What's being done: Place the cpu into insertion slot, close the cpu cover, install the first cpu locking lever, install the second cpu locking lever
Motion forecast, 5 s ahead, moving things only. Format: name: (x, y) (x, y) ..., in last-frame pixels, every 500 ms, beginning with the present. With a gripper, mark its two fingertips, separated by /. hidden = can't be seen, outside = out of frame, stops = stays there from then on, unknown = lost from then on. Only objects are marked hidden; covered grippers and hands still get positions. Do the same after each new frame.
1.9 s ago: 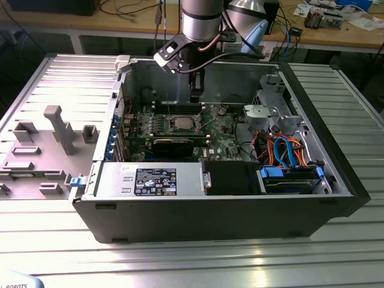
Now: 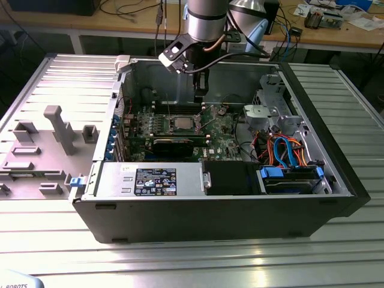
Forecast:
gripper: (197, 102)/(197, 102) (198, 102)/(198, 102) (198, 102)/(198, 102) (199, 102)/(199, 102) (199, 102)/(199, 102) (200, 102)/(200, 102) (200, 102)/(200, 102) (200, 102)/(200, 102) (202, 103)/(202, 103) (205, 104)/(205, 103) (207, 106)/(207, 105)

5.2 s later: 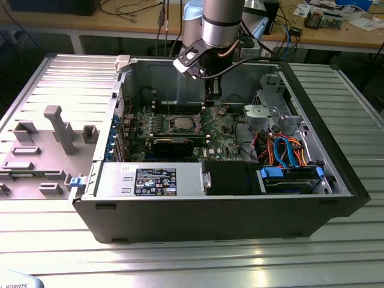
gripper: (208, 106)/(208, 106) (212, 107)/(212, 107) (218, 108)/(218, 108) (222, 110)/(222, 110) (220, 113)/(220, 112) (218, 113)/(218, 113) stops

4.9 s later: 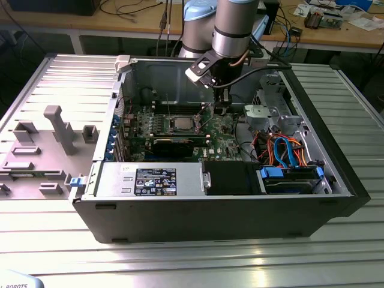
gripper: (217, 113)/(217, 113) (216, 113)/(216, 113) (216, 113)/(216, 113) (215, 113)/(215, 113) (214, 113)/(214, 113) (214, 113)/(214, 113) (213, 113)/(213, 113) (211, 113)/(211, 113) (208, 113)/(208, 113) stops

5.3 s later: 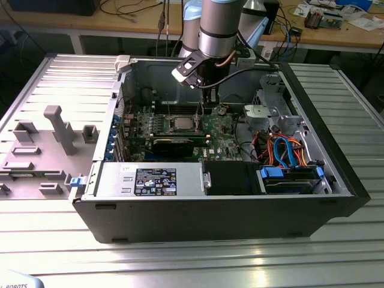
gripper: (206, 113)/(206, 113) (206, 113)/(206, 113) (205, 113)/(205, 113) (205, 113)/(205, 113) (204, 113)/(204, 113) (204, 113)/(204, 113) (204, 113)/(204, 113) (204, 113)/(204, 113) (203, 113)/(203, 113) (202, 113)/(202, 113) (198, 114)/(198, 114)

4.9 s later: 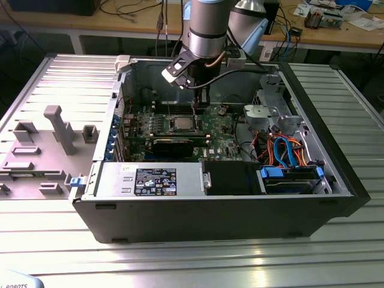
metal cpu socket cover: (194, 114) (188, 119) (184, 122) stops
gripper: (200, 114)/(200, 113) (198, 114)/(197, 114) (197, 114)/(197, 114) (196, 114)/(196, 114) (196, 114)/(196, 114) (194, 114)/(194, 114) (191, 115)/(191, 115) (186, 117)/(186, 117) (181, 117)/(181, 117) (175, 118)/(175, 118) (175, 121)/(175, 121)

